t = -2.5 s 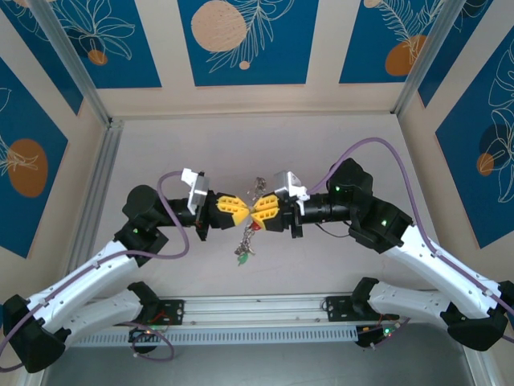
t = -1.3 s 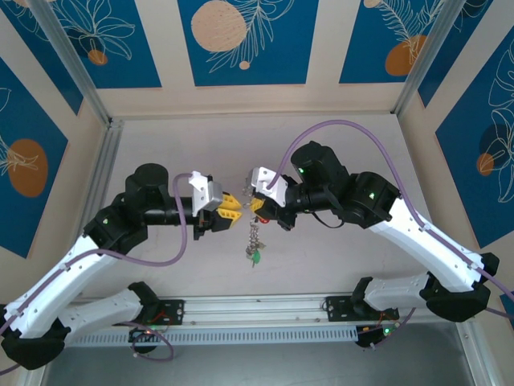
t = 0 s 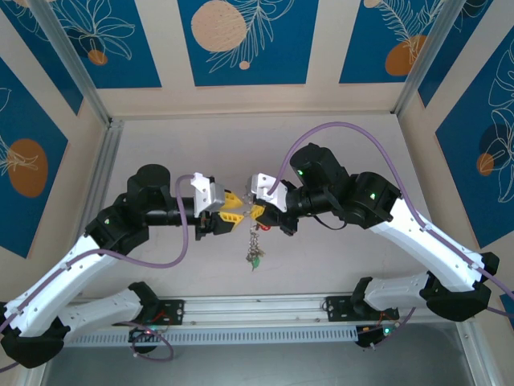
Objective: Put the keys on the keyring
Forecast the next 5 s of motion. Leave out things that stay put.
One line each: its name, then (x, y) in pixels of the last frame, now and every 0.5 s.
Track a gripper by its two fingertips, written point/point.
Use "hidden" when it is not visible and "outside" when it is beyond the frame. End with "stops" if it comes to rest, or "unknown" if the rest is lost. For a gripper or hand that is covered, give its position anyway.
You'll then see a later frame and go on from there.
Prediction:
robot's left gripper: (242, 205)/(243, 217) (247, 208)/(248, 215) (247, 213)/(247, 214) (249, 215)/(249, 216) (252, 215)/(252, 215) (255, 202)/(255, 211) (243, 203)/(245, 217) (246, 205)/(248, 217) (249, 211)/(249, 212) (254, 214)/(254, 214) (256, 209)/(256, 209)
robot's right gripper: (251, 215)/(251, 215) (250, 216)/(250, 216) (250, 218)/(251, 211) (256, 219)/(257, 212) (254, 222)/(254, 218) (262, 212)/(262, 212) (258, 208)/(258, 208) (252, 212)/(252, 212) (252, 214)/(252, 214) (256, 218)/(256, 216) (259, 220)/(259, 212)

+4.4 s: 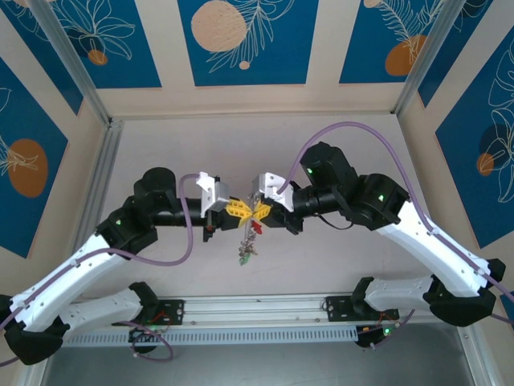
large metal keyring with tagged keys: (251, 219) (259, 222) (260, 220) (260, 209) (257, 212) (254, 216) (253, 217) (254, 216) (256, 216) (258, 216) (258, 212)
key with red tag: (256, 224) (262, 223) (263, 224) (264, 207) (260, 211) (256, 216) (255, 217) (256, 218) (257, 218) (260, 213) (261, 210)
robot's left gripper: (251, 213)/(251, 214) (257, 210)/(257, 210) (258, 207)/(258, 207) (246, 196)/(248, 204) (248, 205)/(249, 213) (250, 203)/(251, 211) (253, 207)/(253, 208) (254, 209)/(254, 209) (255, 205)/(255, 205) (256, 202)/(256, 203) (244, 192)/(247, 201)
robot's right gripper: (254, 217)/(254, 214) (259, 222)/(259, 213) (260, 212)/(260, 212) (264, 200)/(264, 200) (258, 204)/(258, 204) (257, 209)/(257, 209) (256, 210)/(256, 210) (256, 216)/(256, 210) (258, 213)/(258, 211) (260, 208)/(260, 208) (260, 202)/(260, 202)

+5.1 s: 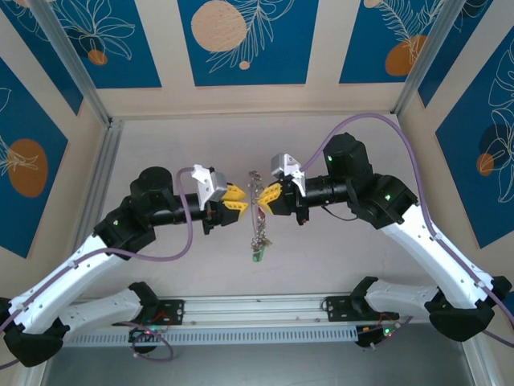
large metal keyring with tagged keys: (258, 211) (251, 209) (253, 213) (255, 215) (253, 217) (251, 220) (252, 217) stops
key with red tag: (261, 209) (259, 210) (260, 213) (259, 213) (255, 214) (253, 218) (254, 214) (254, 210) hidden hidden hidden
robot's left gripper: (245, 195)/(247, 204) (245, 197)/(248, 208) (253, 205)/(253, 205) (254, 207)/(254, 207) (246, 201)/(246, 201) (246, 205)/(246, 205) (248, 202)/(248, 202) (249, 201)/(249, 201) (245, 199)/(246, 199) (254, 197)/(254, 197) (254, 195)/(266, 201)
robot's right gripper: (259, 202)/(259, 202) (255, 203)/(255, 203) (254, 203)/(254, 203) (258, 211)/(259, 199) (270, 224)/(271, 207) (261, 223)/(260, 208) (257, 224)/(255, 212) (255, 213)/(255, 207) (270, 209)/(286, 193) (293, 196)/(319, 185) (318, 188)/(346, 185)

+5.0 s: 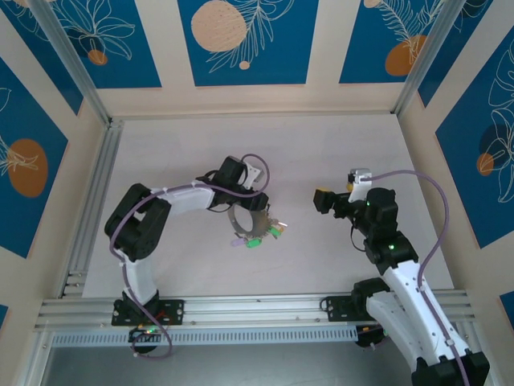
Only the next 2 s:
robot's left gripper: (254, 196)/(266, 201) (200, 176)/(227, 185) (152, 186)/(183, 187) (142, 187)/(171, 186) (147, 185)/(175, 185)

